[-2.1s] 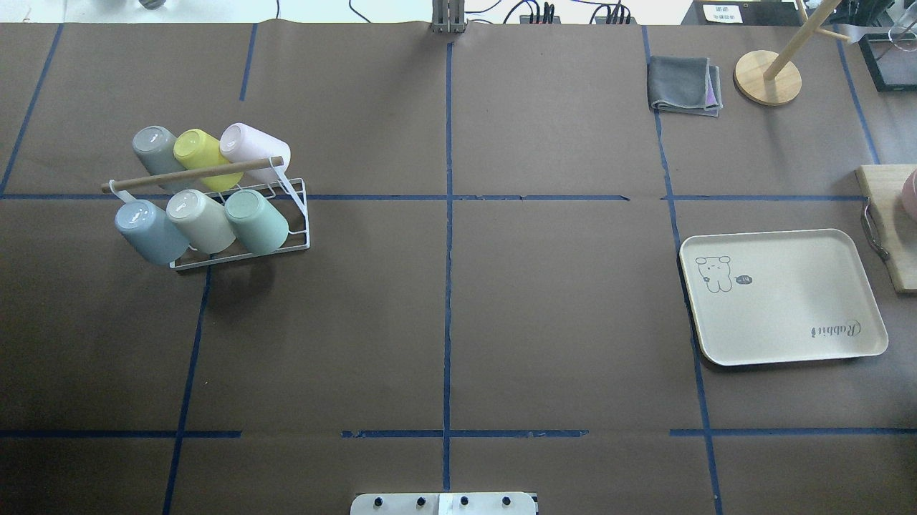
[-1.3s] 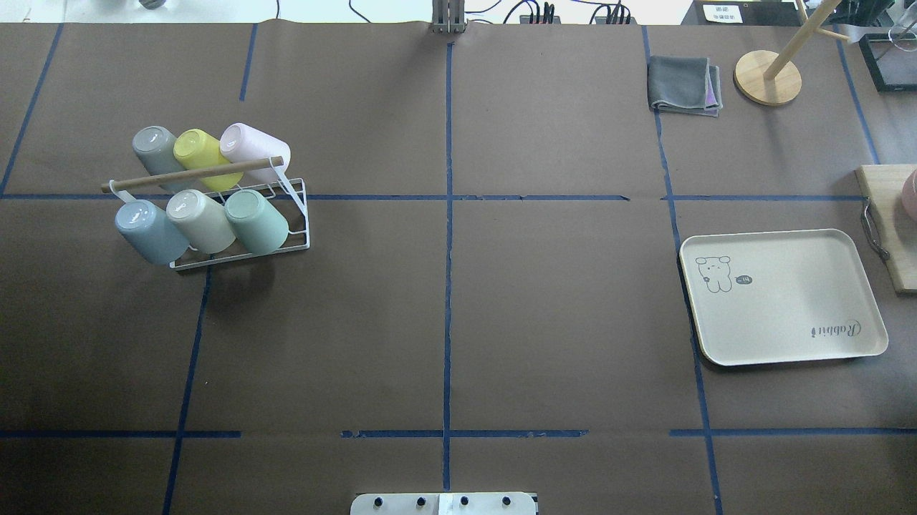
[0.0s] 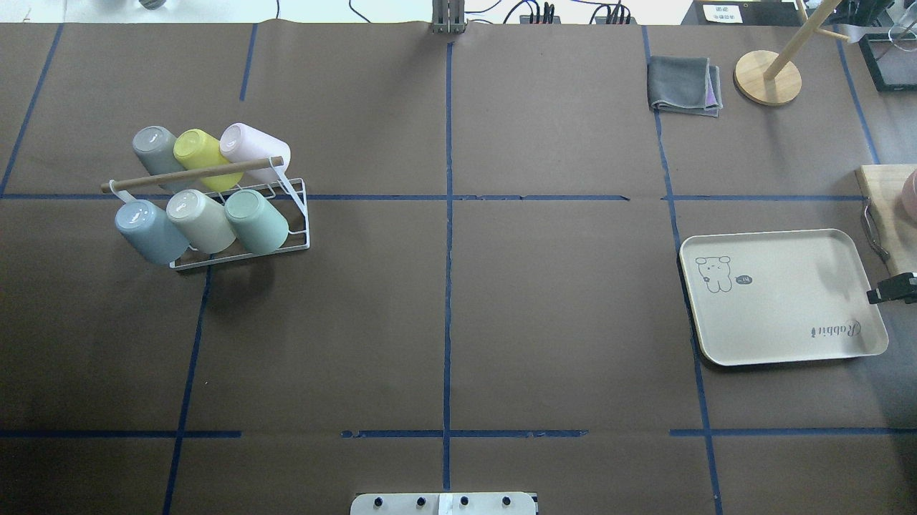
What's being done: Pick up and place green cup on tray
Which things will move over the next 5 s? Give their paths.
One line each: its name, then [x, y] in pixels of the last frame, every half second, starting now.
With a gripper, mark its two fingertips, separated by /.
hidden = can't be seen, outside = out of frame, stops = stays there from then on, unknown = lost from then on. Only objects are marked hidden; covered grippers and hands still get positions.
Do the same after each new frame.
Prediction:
cream rabbit tray: [782, 296] [782, 296] [782, 296] [782, 296] [780, 296] [769, 293] [739, 278] [670, 249] [561, 232] [481, 262] [450, 284]
robot's right gripper: [870, 298]/[906, 297] [861, 298]/[891, 298] [861, 301]/[887, 300] [860, 301]/[880, 301] [855, 298]/[870, 298] [857, 296]/[859, 296] [831, 280]/[833, 280] [769, 250]/[771, 250] [654, 235]/[656, 235] [572, 271]/[574, 271] [540, 295]/[542, 296]

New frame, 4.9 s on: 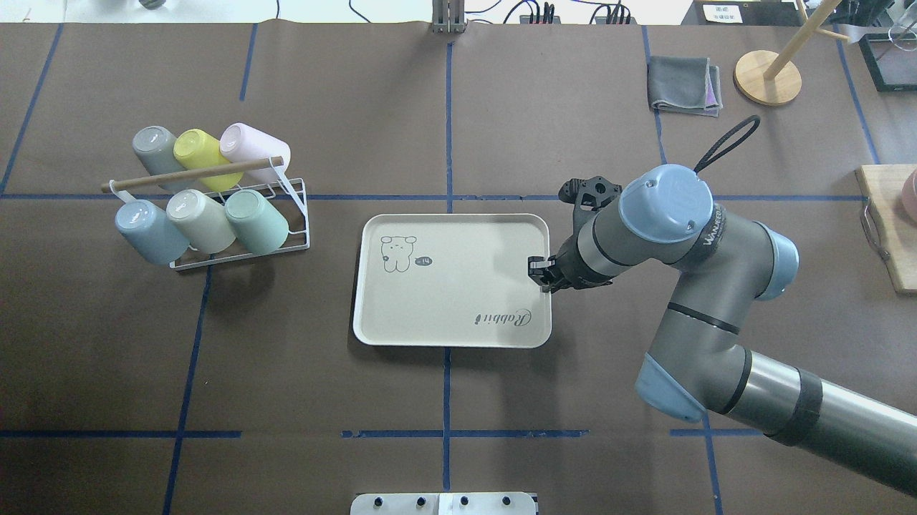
robot's right gripper: [544, 290]/[546, 290] [538, 304]/[540, 304] [542, 306]/[544, 307] [537, 303]/[552, 305] [560, 252]/[608, 258] [681, 217]/[737, 210] [888, 231]/outside outside outside stops

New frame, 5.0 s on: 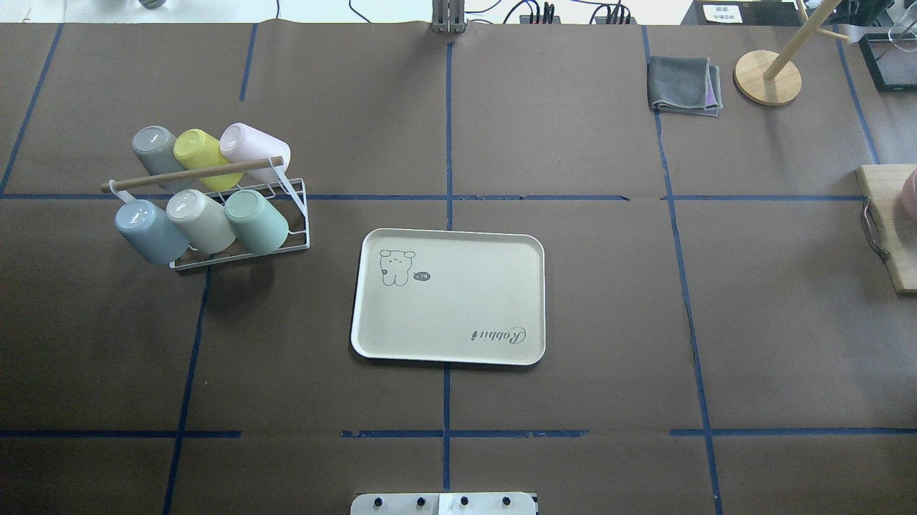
robot's left gripper: outside outside outside/[29, 49] outside/[61, 75] [80, 49]/[73, 127] [115, 90]/[74, 155] [168, 135]/[120, 192] [226, 162]/[181, 213] [250, 179]/[206, 225] [259, 187]/[217, 231] [262, 194]/[220, 236]

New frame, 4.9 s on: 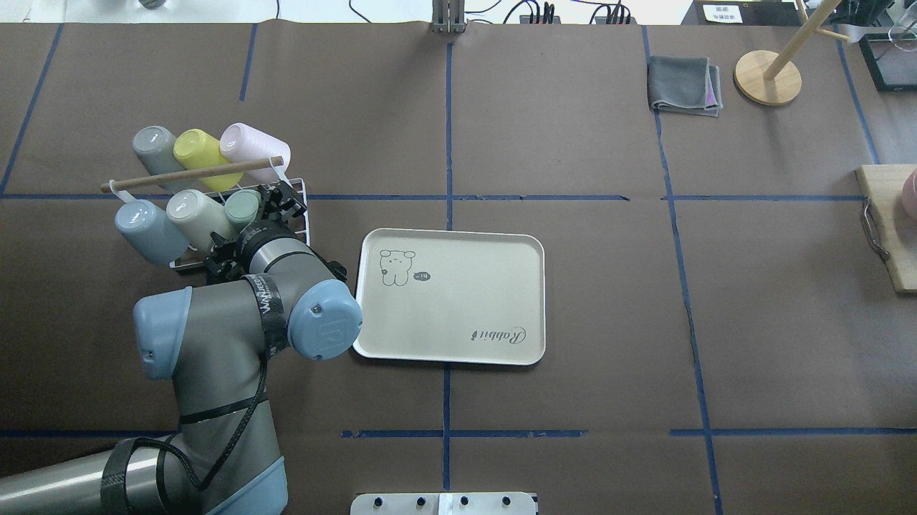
green cup: [256, 220] [256, 220] [256, 220] [256, 220] [256, 220] [254, 217] [243, 200] [226, 177] [211, 165] [227, 200] [277, 220]
robot's left gripper: [260, 191]/[218, 234] [269, 197]/[227, 237] [279, 198]/[239, 238] [280, 201]/[241, 240] [279, 203]/[241, 241] [274, 205]/[246, 232] [270, 193]/[241, 221] [259, 171]/[227, 200] [248, 152]/[220, 189] [262, 177]/[266, 225] [306, 192]/[334, 235]

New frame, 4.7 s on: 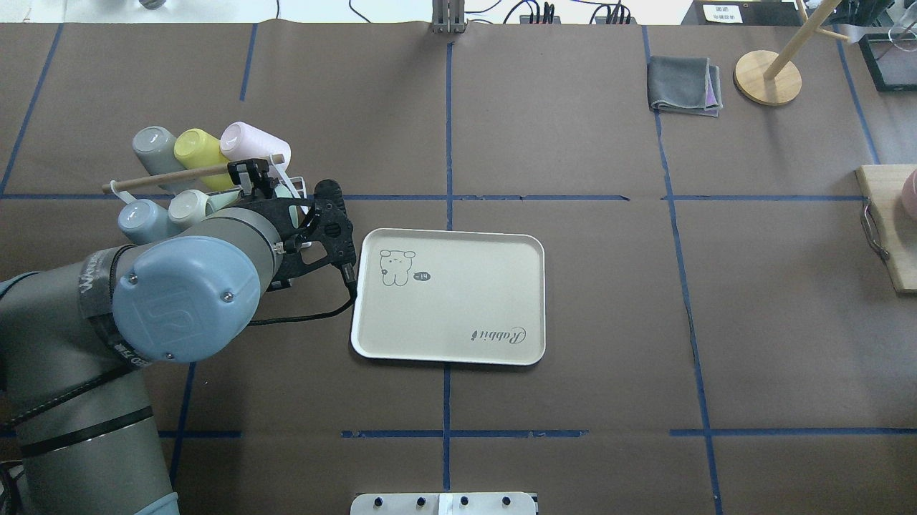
green cup: [234, 216] [312, 224] [390, 231] [423, 239] [451, 249] [477, 236] stops
robot's left gripper: [282, 188]/[300, 235] [328, 192]/[362, 230] [394, 206]/[430, 230] [427, 218]/[461, 239] [434, 229]/[471, 254] [430, 236]/[466, 261] [433, 234]/[470, 260] [409, 212]/[448, 244] [343, 172]/[379, 210] [244, 113]/[278, 159] [92, 79]/[121, 132]

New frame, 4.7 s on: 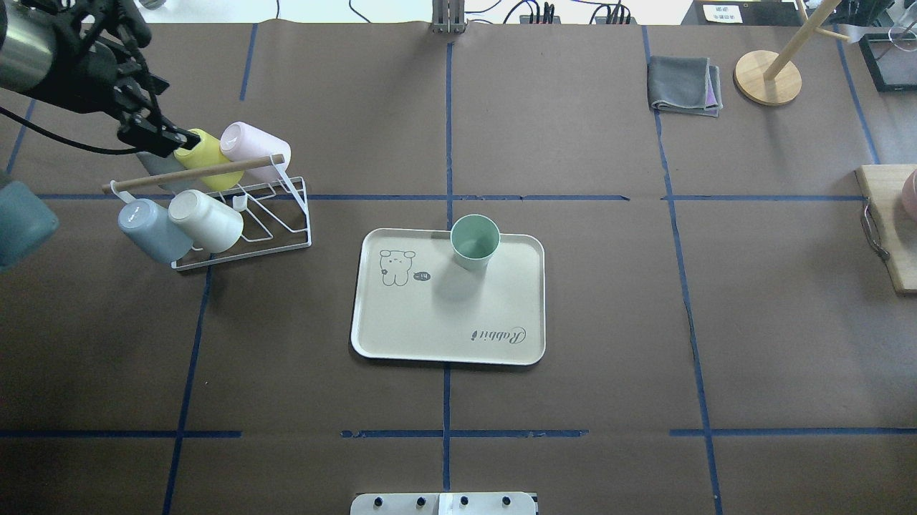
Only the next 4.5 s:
robot's left gripper: [177, 93]/[208, 143] [10, 75]/[44, 126] outside outside outside outside stops

